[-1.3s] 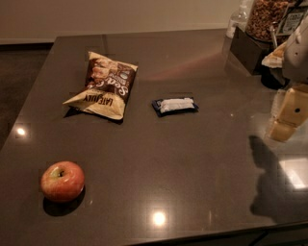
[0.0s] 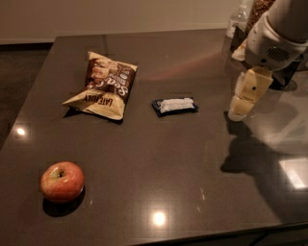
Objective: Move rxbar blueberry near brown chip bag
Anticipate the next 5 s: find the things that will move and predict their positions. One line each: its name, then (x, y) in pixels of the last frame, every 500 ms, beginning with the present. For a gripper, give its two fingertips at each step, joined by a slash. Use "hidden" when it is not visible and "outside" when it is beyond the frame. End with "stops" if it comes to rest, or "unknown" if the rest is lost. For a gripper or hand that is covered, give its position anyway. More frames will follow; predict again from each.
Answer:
dark blue rxbar blueberry bar: (175, 105) (175, 105) (175, 105) (175, 105) (175, 105) (175, 105) (175, 105) (173, 104) (168, 99) (158, 97) (147, 97)
robot gripper: (235, 119)/(233, 57) (216, 118)/(214, 62) (197, 118)/(194, 67) (187, 120)/(183, 73) (178, 122)/(171, 78) (175, 121)/(170, 83) (173, 118)/(168, 94) (170, 113)/(167, 96) (166, 107)/(163, 92) (155, 104)/(152, 90) (142, 104)/(140, 90)

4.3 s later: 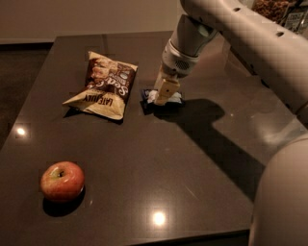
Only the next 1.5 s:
dark blue rxbar blueberry bar: (162, 97) (151, 97) (147, 99) (147, 102)
robot gripper: (159, 104)/(156, 90) (147, 104)/(144, 90) (142, 108)/(139, 85) (142, 114)/(138, 78)

